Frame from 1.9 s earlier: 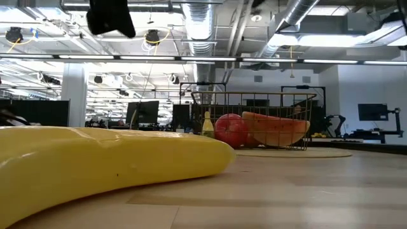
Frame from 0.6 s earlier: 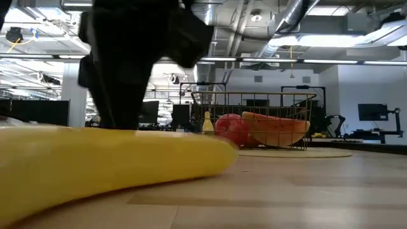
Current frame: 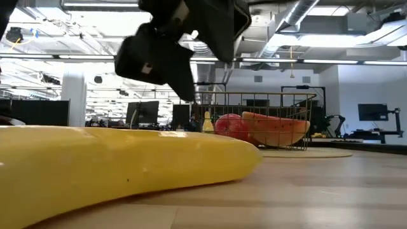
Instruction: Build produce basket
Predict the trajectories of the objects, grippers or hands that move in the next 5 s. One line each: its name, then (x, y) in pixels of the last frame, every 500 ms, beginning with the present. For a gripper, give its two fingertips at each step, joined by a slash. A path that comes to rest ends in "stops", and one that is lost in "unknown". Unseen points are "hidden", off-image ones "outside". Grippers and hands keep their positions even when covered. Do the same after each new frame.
yellow banana: (121, 167) (121, 167) (121, 167) (145, 136) (175, 98) (205, 60) (220, 57) (231, 64) (232, 88) (231, 108) (230, 115)
robot's left gripper: (187, 95)/(219, 58) (210, 85)/(239, 41) (198, 109)/(226, 76) (153, 137)/(173, 110) (118, 200)/(134, 194) (193, 118)/(202, 111) (216, 38)/(219, 35) (228, 63)/(232, 61) (229, 96)/(233, 94) (227, 117)/(232, 116) (228, 116)/(237, 114)

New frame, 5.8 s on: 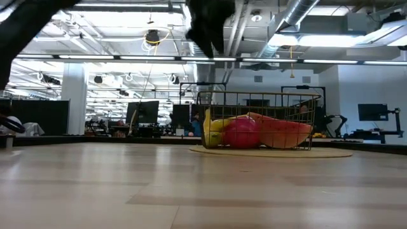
robot's left gripper: (212, 61)/(221, 56) (170, 21)/(175, 18) (145, 33)/(149, 22) (147, 72)/(152, 60) (132, 67)/(135, 52) (119, 75)/(120, 58) (117, 83)/(119, 69) (117, 83)/(119, 68) (119, 73)/(115, 61) (123, 61)/(116, 49) (120, 26)/(109, 12)
robot's right gripper: outside outside outside (335, 7)/(335, 7) (334, 7)/(334, 7) (333, 5)/(333, 5) (325, 40)/(325, 41) (324, 55)/(323, 58) (322, 52)/(321, 55) (320, 47)/(319, 49) (319, 43)/(318, 46)

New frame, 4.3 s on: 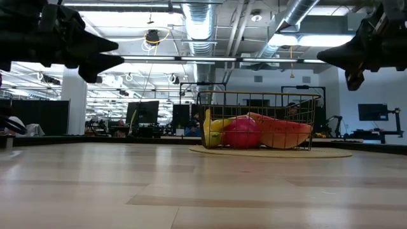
robot's left gripper: (122, 60)/(117, 48) (123, 43)/(115, 29) (109, 19)/(97, 5) (102, 40)/(88, 28) (105, 59)/(94, 50) stops
robot's right gripper: (319, 55)/(318, 57) (318, 47)/(317, 49) (319, 41)/(318, 43) (320, 41)/(319, 44) (319, 59)/(318, 60) stops

